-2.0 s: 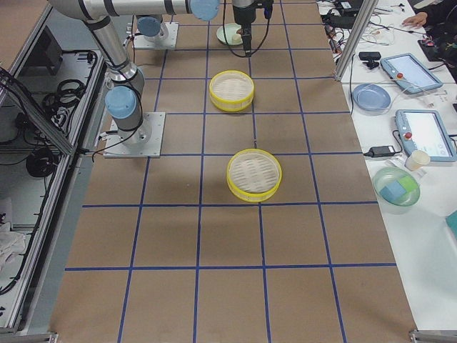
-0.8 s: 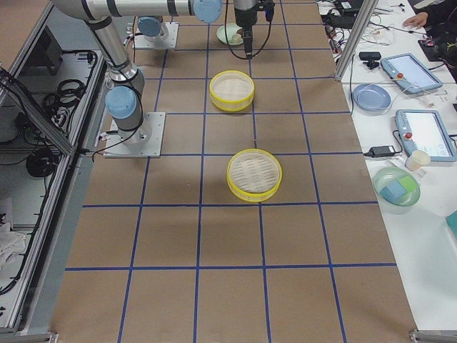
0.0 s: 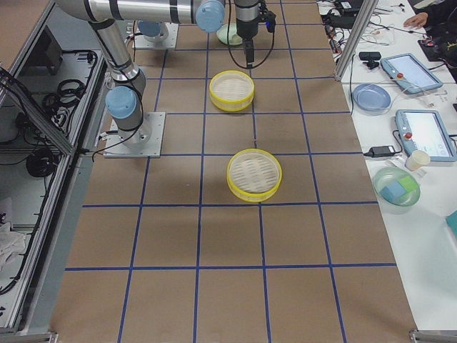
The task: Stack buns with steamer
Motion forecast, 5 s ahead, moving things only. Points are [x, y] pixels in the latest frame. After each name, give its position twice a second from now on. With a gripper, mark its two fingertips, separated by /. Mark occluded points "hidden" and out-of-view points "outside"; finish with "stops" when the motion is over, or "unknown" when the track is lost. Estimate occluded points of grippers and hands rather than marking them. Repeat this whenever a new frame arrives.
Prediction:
yellow steamer basket: [254, 175] [254, 175] [254, 175] [254, 175] [254, 175] [254, 175] [255, 171] [255, 165] [256, 159] [258, 128] [259, 96]
white bun: [236, 38] [236, 38] [236, 38] [237, 39] [240, 48] [244, 56] [244, 65] [244, 74] [243, 83] hidden hidden
robot's left gripper: [238, 28]/[244, 37] [236, 32]/[242, 41] [235, 36]/[239, 42] [237, 38]/[238, 39] [244, 33]/[245, 34] [247, 48]/[247, 49] [244, 75]/[244, 75] [240, 80]/[243, 84] [242, 63]/[249, 71] [254, 32]/[259, 42] [257, 13]/[260, 22]
robot's right gripper: [247, 56]/[250, 69] [249, 68]/[253, 81] [252, 117]/[255, 132] [258, 150]/[261, 164] [256, 165]/[259, 180] [255, 182]/[257, 198] [255, 190]/[257, 202] [258, 193]/[258, 195] [262, 182]/[262, 184] [265, 147]/[266, 149] [263, 108]/[264, 110]

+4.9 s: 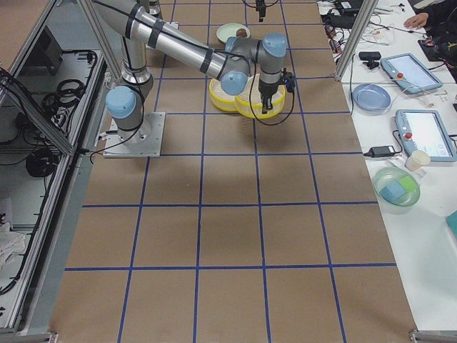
yellow steamer basket: [260, 97] [250, 86] [243, 81] [237, 81] stops
robot's left gripper: [257, 15]/[261, 24] [254, 10]/[257, 19] [250, 11]/[253, 20] [243, 19]/[248, 27] [239, 26]/[244, 33] [239, 31]/[241, 35] [239, 33]/[240, 35] [241, 32]/[242, 32] [243, 27]/[243, 27] [242, 20]/[242, 20] [241, 18]/[242, 19]
robot's right gripper: [264, 113]/[265, 115] [254, 92]/[254, 94] [244, 95]/[244, 96] [243, 92]/[243, 94] [246, 92]/[247, 94] [245, 94]/[246, 96] [245, 96]/[246, 98] [246, 96]/[247, 97] stops

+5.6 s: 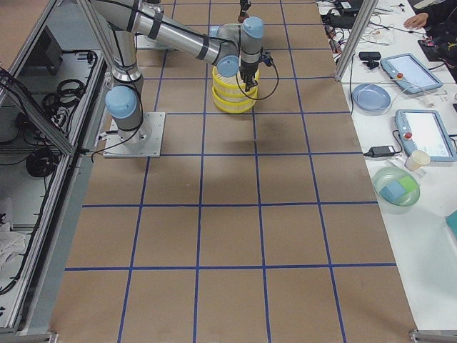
brown bun: [243, 19] [243, 18] [244, 16] [245, 12] [245, 8] [242, 5] [240, 2] hidden hidden hidden hidden
robot's left gripper: [241, 18]/[242, 19] [242, 18]/[242, 18] [242, 17]/[242, 18] [243, 15]/[243, 15] [243, 8]/[243, 9] [242, 6]/[242, 7] [237, 1]/[237, 1] outside outside outside/[235, 0] [234, 20]/[234, 20]
robot's right gripper: [246, 90]/[247, 91] [248, 95]/[249, 96] [250, 95]/[251, 97] [252, 96]/[253, 97] [252, 98]/[253, 99] [250, 96]/[251, 98] [249, 96]/[250, 97] [248, 96]/[250, 98] [244, 86]/[254, 96] [247, 56]/[256, 68] [253, 43]/[259, 56]

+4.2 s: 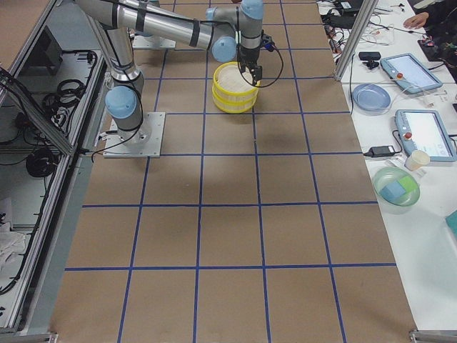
brown bun: hidden hidden hidden [240, 63] [239, 66] [239, 70] stops
robot's left gripper: outside [233, 7]/[233, 7] [237, 31]/[238, 32] [237, 59]/[238, 59] [236, 68]/[236, 69] [233, 62]/[238, 67] [243, 38]/[248, 46] [250, 1]/[253, 10] outside outside outside
robot's right gripper: [244, 74]/[254, 85] [250, 47]/[259, 60] [253, 42]/[259, 56] [253, 43]/[258, 56] [256, 38]/[259, 52] [261, 30]/[260, 45] stops

